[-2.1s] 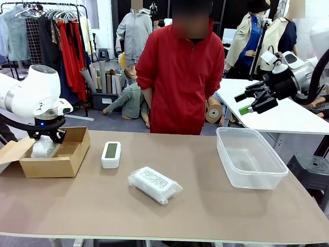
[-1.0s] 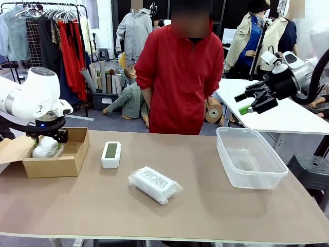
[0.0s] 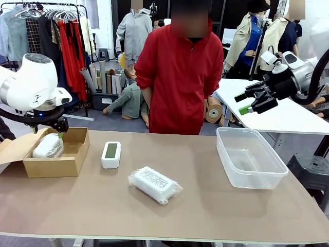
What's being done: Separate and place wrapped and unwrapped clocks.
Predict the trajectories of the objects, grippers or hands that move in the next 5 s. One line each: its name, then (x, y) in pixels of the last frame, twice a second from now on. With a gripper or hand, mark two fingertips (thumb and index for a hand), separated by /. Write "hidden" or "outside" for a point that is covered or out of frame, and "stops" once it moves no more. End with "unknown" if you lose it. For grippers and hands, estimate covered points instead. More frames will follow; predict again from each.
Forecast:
robot's left gripper: (58, 137)/(36, 132) (58, 137)/(36, 132) (61, 137)/(39, 133) (81, 128)/(66, 127) (88, 109)/(83, 107) (88, 106)/(88, 99) (89, 112)/(92, 105) (96, 108)/(106, 99) (104, 99)/(109, 88) stops

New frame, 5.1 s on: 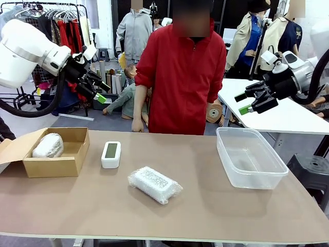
hand on the left: (141, 132)/(137, 134) (133, 125)/(129, 128) (129, 116)/(125, 121) (127, 122)/(119, 133) (127, 120)/(119, 131) (126, 119)/(118, 130) (124, 119)/(117, 130) (122, 119)/(116, 130) stops
robot's left gripper: (105, 101)/(109, 90) (105, 101)/(109, 90) (105, 101)/(109, 90) (105, 101)/(109, 90) (105, 101)/(109, 90) (105, 101)/(109, 90) (98, 97)/(104, 87) (94, 96)/(99, 85) stops
robot's right gripper: (236, 100)/(240, 112) (236, 100)/(240, 112) (236, 100)/(240, 112) (236, 100)/(240, 112) (236, 100)/(240, 112) (236, 100)/(240, 112) (236, 100)/(240, 112) (236, 100)/(240, 112) (228, 102)/(233, 113) (186, 103)/(183, 110) (160, 107)/(147, 109)

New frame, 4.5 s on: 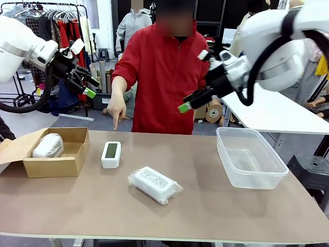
robot's right gripper: (186, 103)/(183, 110) (160, 107)/(147, 109) (151, 123)/(135, 126) (133, 132)/(115, 136) (136, 130)/(119, 134) (126, 134)/(106, 136) (119, 142)/(96, 144) (117, 148)/(94, 150) (122, 151)/(101, 153) stops

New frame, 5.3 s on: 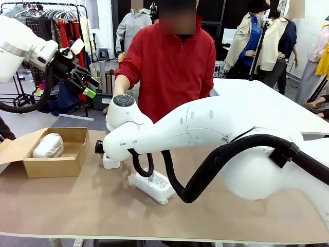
unwrapped white digital clock: (112, 155) (113, 155) (114, 153) (119, 149) (127, 144) (141, 138) (151, 122) (160, 106) (168, 94) stops
robot's right gripper: (122, 156)/(102, 156) (122, 157)/(102, 157) (120, 156)/(104, 156) (125, 151)/(108, 151) (132, 147)/(114, 147) (148, 140)/(127, 141) (161, 122)/(140, 122) (172, 99)/(149, 97) (177, 96)/(153, 94) stops

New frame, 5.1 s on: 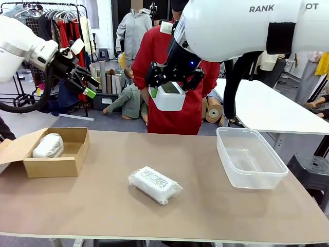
unwrapped white digital clock: (167, 95) (167, 95) (190, 100) (228, 103) (249, 103) (251, 108) (252, 114) (252, 123) (252, 137) (252, 143) (251, 149)
robot's right gripper: (176, 97)/(153, 95) (176, 98)/(153, 95) (198, 103)/(175, 101) (243, 109)/(222, 109) (259, 106)/(239, 104) (255, 108)/(235, 106) (256, 114)/(236, 111) (264, 128)/(246, 125) (261, 143)/(243, 141) (259, 146)/(242, 143) (259, 150)/(242, 148)

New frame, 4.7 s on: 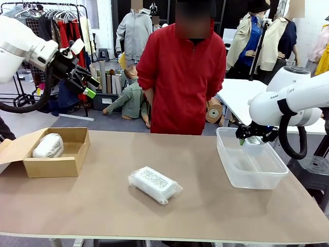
unwrapped white digital clock: (252, 144) (251, 152) (250, 156) (250, 158) (249, 160) (248, 165) stops
robot's right gripper: (259, 146)/(242, 143) (258, 154)/(242, 152) (257, 158)/(240, 156) (256, 163)/(240, 161) (256, 163)/(240, 161) (259, 163)/(239, 161) (260, 161)/(240, 160) (260, 162)/(240, 160) (261, 158)/(241, 158) (264, 140)/(249, 148) (244, 119)/(240, 129)

